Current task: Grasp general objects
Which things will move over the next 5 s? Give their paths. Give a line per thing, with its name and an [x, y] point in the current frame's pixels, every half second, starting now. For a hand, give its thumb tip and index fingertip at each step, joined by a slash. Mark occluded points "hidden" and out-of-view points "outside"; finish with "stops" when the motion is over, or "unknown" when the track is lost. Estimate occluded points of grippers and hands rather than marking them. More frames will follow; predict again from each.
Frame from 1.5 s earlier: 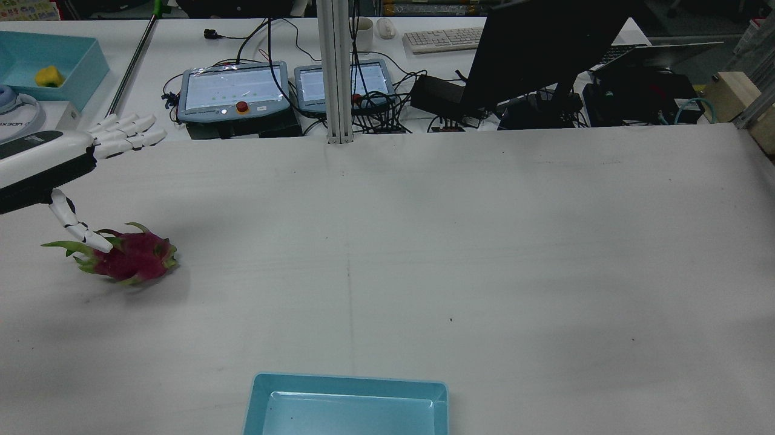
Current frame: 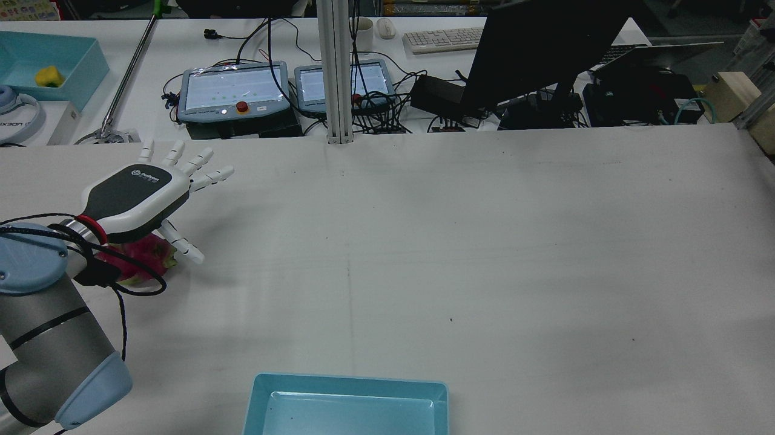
white five-fingered robot hand: [201, 260]/[231, 170] [159, 278]/[190, 186] [141, 286]/[173, 198] [136, 289]/[169, 204] [136, 290]/[169, 204] [131, 297]/[170, 206] [130, 298]/[164, 211] [129, 299]/[158, 216] [128, 300]/[152, 222] [124, 303]/[140, 231] [124, 303]/[133, 239]

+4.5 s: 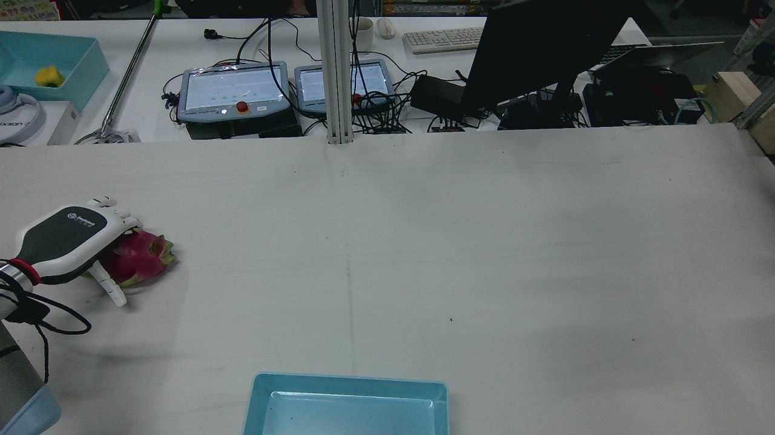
pink dragon fruit: [128, 257] [126, 263] [124, 261] [161, 256] [201, 252] [290, 258] [389, 321] [393, 350] [361, 387] [350, 425] [354, 433]
white five-fingered robot hand: [124, 303]/[140, 231] [124, 303]/[133, 239] [129, 296]/[131, 239] [168, 289]/[173, 231] [208, 281]/[216, 223] [295, 285]/[310, 223] [394, 352]/[404, 282] [394, 384]/[410, 310] [350, 421]/[387, 349] [322, 434]/[388, 381] [321, 429]/[397, 347]

